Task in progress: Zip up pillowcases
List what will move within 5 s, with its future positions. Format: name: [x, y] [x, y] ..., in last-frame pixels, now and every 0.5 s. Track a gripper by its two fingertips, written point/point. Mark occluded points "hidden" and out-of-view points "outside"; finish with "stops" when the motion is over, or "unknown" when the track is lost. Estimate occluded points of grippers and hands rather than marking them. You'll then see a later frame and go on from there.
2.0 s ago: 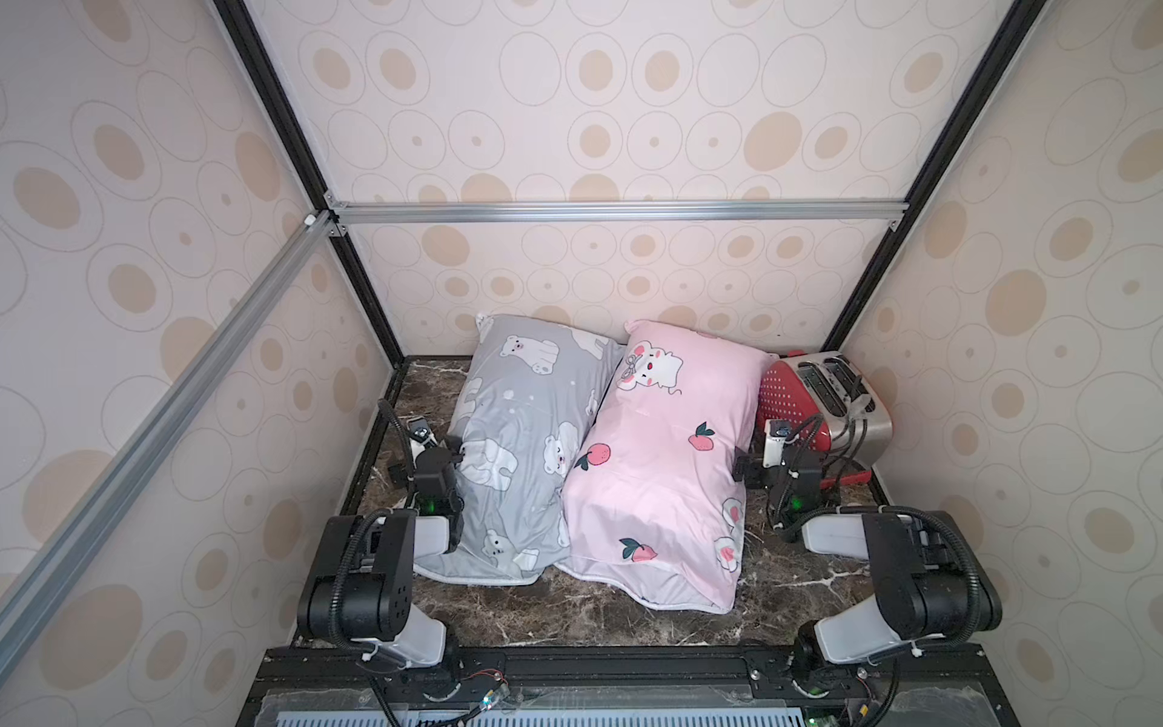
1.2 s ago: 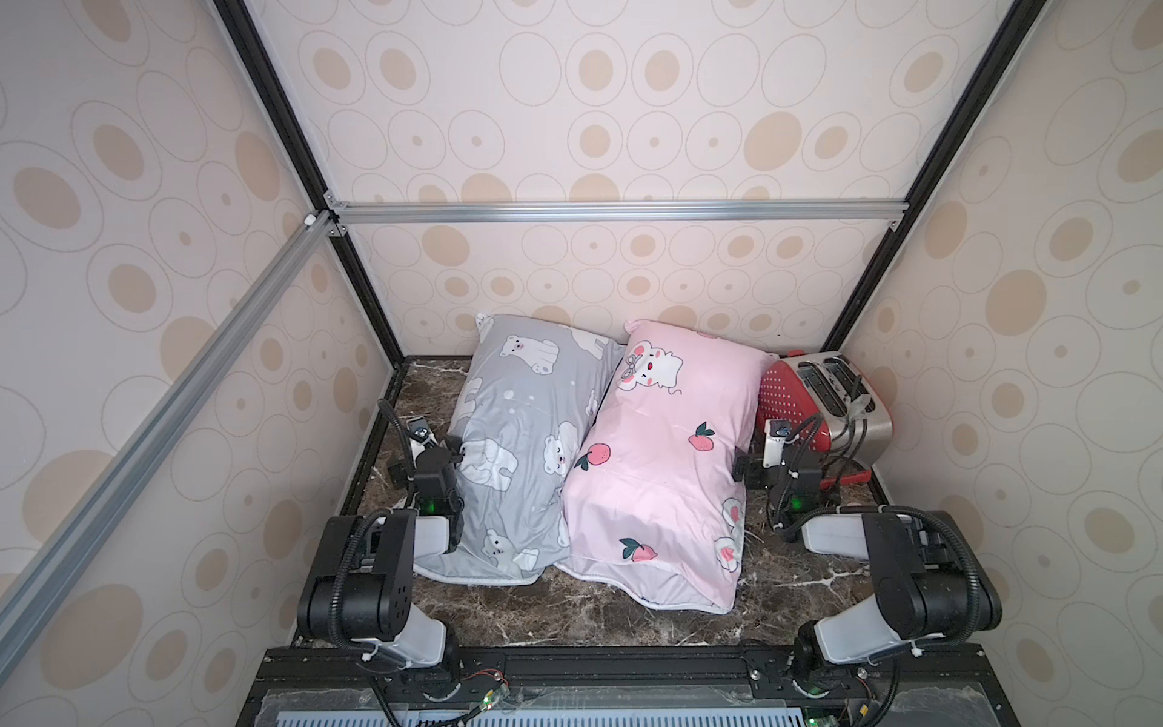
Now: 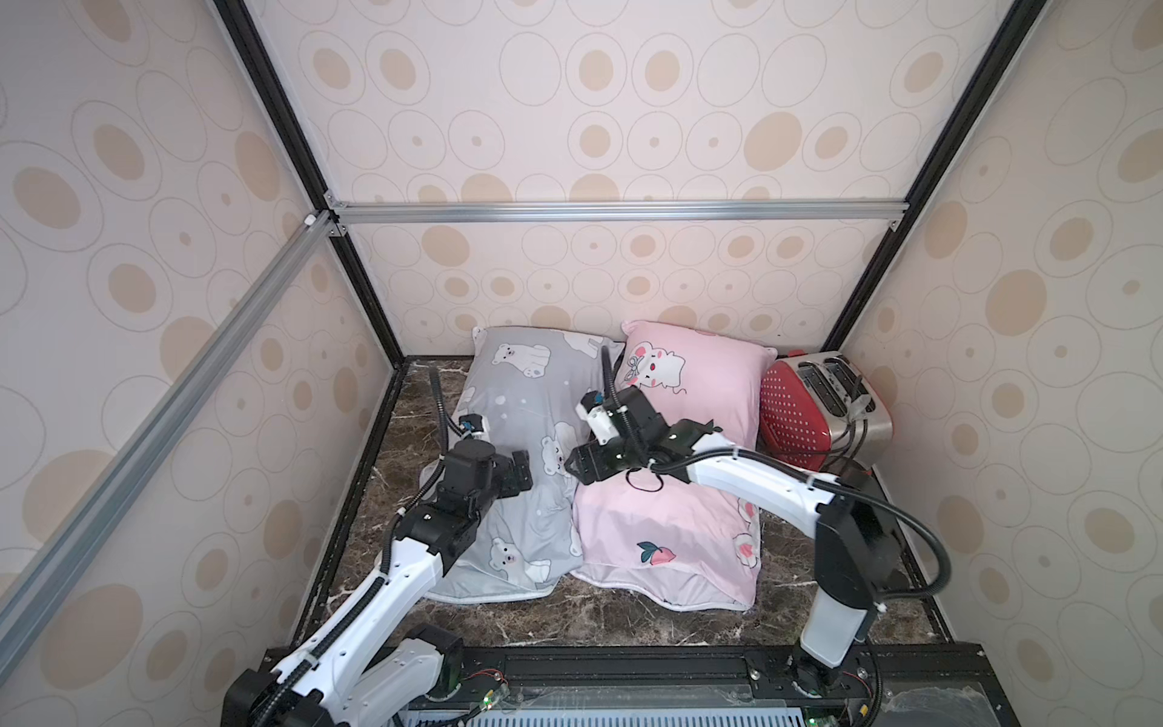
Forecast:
pink fruit-print pillow: [678, 463] [691, 467] [701, 467] stops
left gripper: [525, 456]/[531, 483] [531, 451]/[534, 479] [533, 435]/[536, 462] [535, 430]/[538, 458] [536, 429]/[540, 456] [536, 429]/[540, 456] [536, 428]/[540, 456] [535, 428]/[537, 458] [538, 465]/[535, 494] [571, 534]/[566, 545] [587, 527]/[583, 533]
right gripper: [572, 478]/[569, 454] [598, 507]/[601, 481] [590, 510]/[593, 486] [552, 539]/[572, 518] [562, 546]/[589, 544] [565, 555]/[592, 551] [571, 558]/[590, 554] [575, 553]/[581, 551] [579, 545]/[582, 541] [587, 529]/[589, 525] [589, 529]/[591, 525]

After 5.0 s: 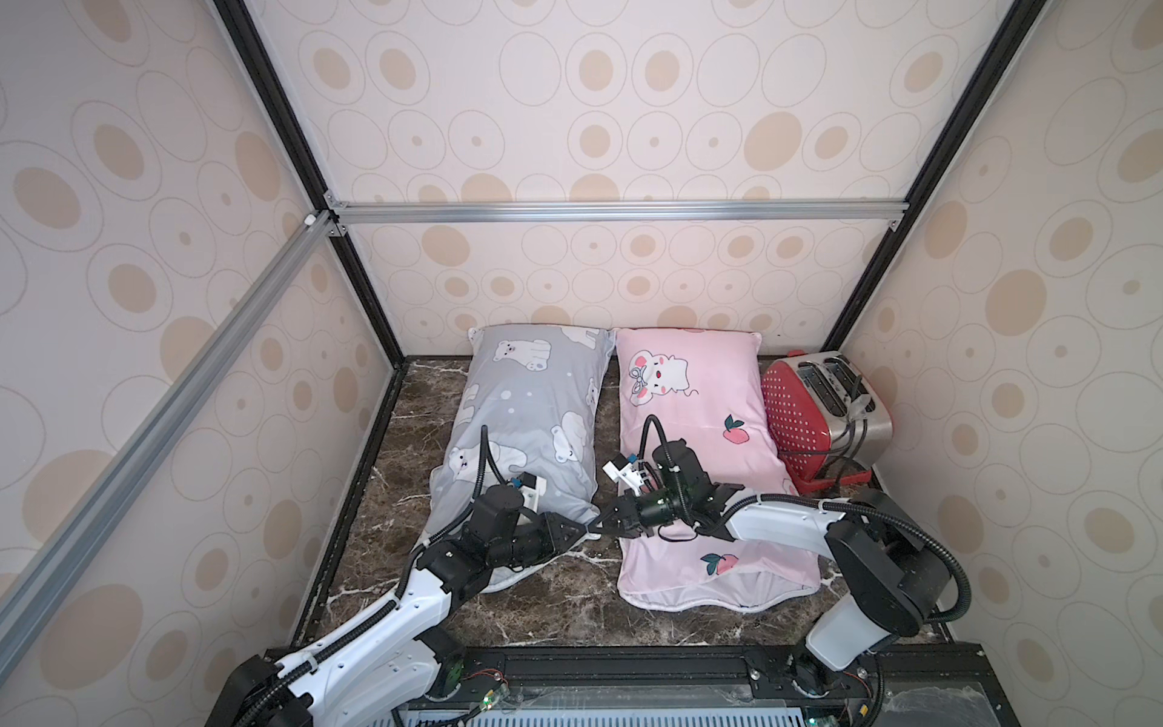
left gripper: [587, 527]/[583, 533] [588, 521]/[583, 534] [587, 521]/[585, 529] [587, 522]/[585, 526] [587, 521]/[585, 526] [587, 518]/[584, 530] [589, 520]/[587, 525] [588, 520]/[587, 526] [587, 523]/[585, 529] [583, 528]/[581, 532] [556, 548]/[554, 551]

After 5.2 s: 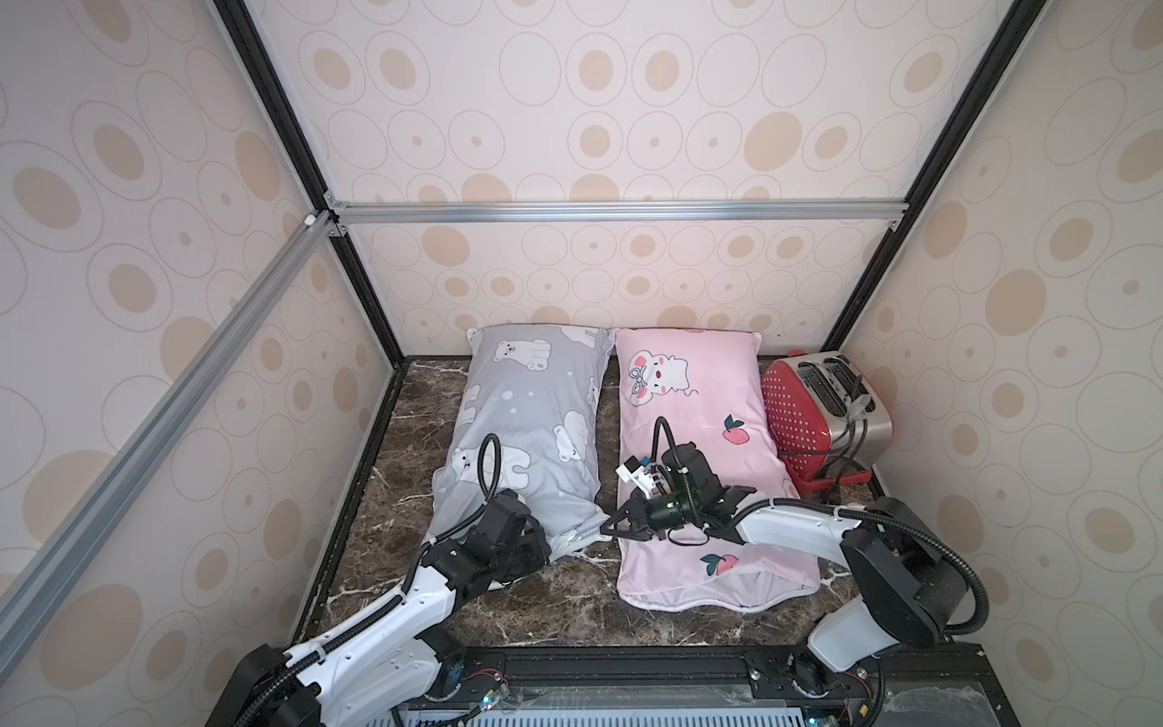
grey bear-print pillow: [525, 451] [530, 449] [538, 447] [544, 447] [548, 454] [548, 461] [506, 458] [467, 454] stops
pink fruit-print pillow: [705, 469] [705, 469] [705, 469] [705, 469] [705, 469] [705, 469] [704, 469] [672, 465] [638, 458] stops
left gripper: [541, 558]/[540, 562] [513, 574]/[511, 577] [498, 578]/[496, 582] [498, 577]/[496, 581] [541, 498]/[534, 515] [606, 440]/[596, 463] [596, 440]/[586, 461] [592, 428]/[583, 453] [627, 419]/[622, 446] [632, 418]/[629, 443] [629, 412]/[627, 437]
right gripper: [600, 531]/[602, 527] [613, 519]/[615, 516] [633, 502]/[635, 499] [651, 495]/[652, 492] [661, 482]/[663, 464] [707, 470]/[709, 440] [737, 473]/[739, 443] [699, 475]/[700, 446] [667, 503]/[671, 474] [660, 546]/[686, 536] [659, 556]/[691, 558]

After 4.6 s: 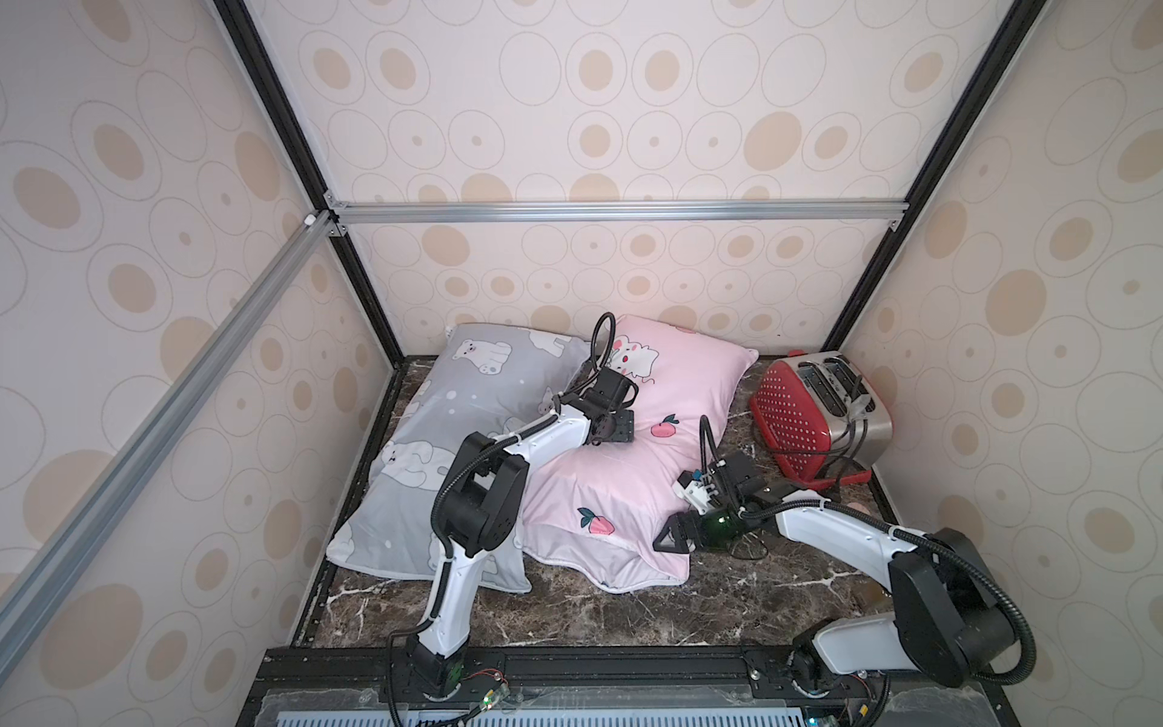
left gripper: [632, 416]/[629, 442] [629, 411]/[627, 436] [629, 411]/[627, 436] [628, 406]/[627, 432] [612, 422]/[609, 451] [611, 477]/[605, 504] [632, 521]/[627, 545] [647, 522]/[638, 547] [673, 540]/[663, 565] [678, 549]/[669, 574] [669, 553]/[659, 575]
right gripper: [654, 547]/[687, 545] [660, 558]/[692, 562] [671, 582]/[692, 585] [674, 583]/[685, 583] [676, 577]/[681, 575] [677, 570]/[680, 566] [682, 570]/[686, 567] [692, 574]/[696, 571] [694, 574]/[697, 570] [685, 566]/[688, 562] [682, 561]/[685, 557]

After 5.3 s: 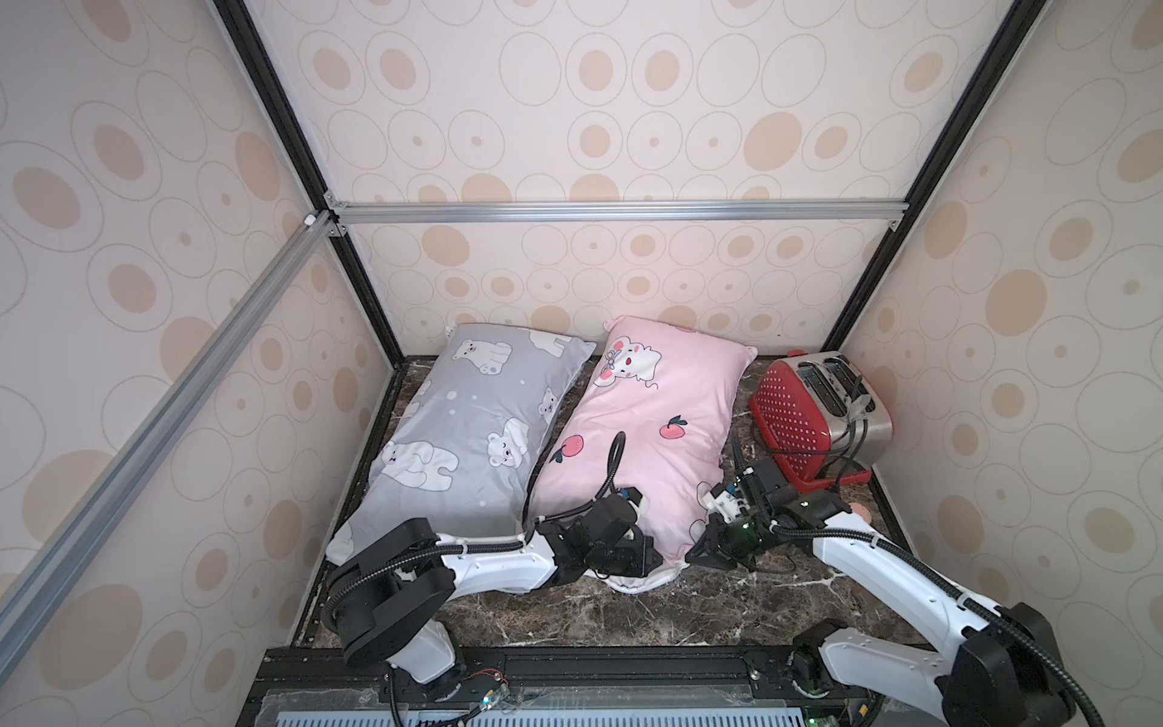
left gripper: [660, 556]/[649, 574] [673, 548]/[666, 560] [682, 544]/[677, 551] [684, 545]/[679, 551] [685, 546]/[681, 551] [683, 548]/[679, 553] [678, 550]/[674, 555] [665, 547]/[660, 556] [665, 548]/[660, 558] stops
right gripper: [685, 560]/[687, 556] [684, 558]/[686, 554] [684, 555]/[686, 552] [686, 554]/[687, 550] [687, 553]/[689, 549] [688, 555]/[690, 551] [697, 558]/[698, 554] [704, 559]/[708, 555] [688, 566]/[705, 565] stops

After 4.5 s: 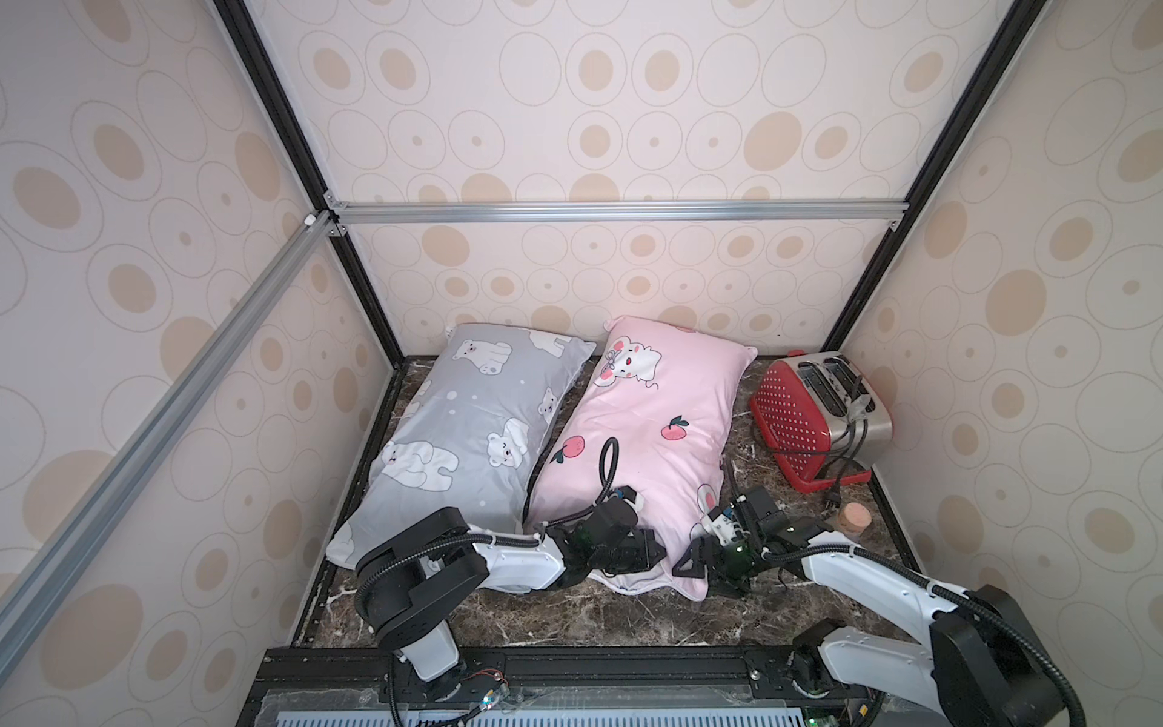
left gripper: [665, 549]/[660, 560] [670, 555]/[666, 564] [676, 562]/[671, 569] [680, 567]/[676, 573] [680, 567]/[676, 573] [682, 567]/[678, 573] [682, 567]/[679, 573] [683, 567]/[679, 573] [684, 567]/[680, 572] [685, 565]/[681, 571] [701, 551]/[696, 558]
right gripper: [672, 573]/[701, 576] [677, 576]/[703, 571] [681, 579]/[704, 566] [685, 581]/[704, 563] [685, 575]/[700, 567] [683, 570]/[692, 565] [683, 569]/[692, 563] [683, 567]/[691, 561] [684, 563]/[694, 561] [687, 553]/[712, 569] [720, 574]/[741, 582]

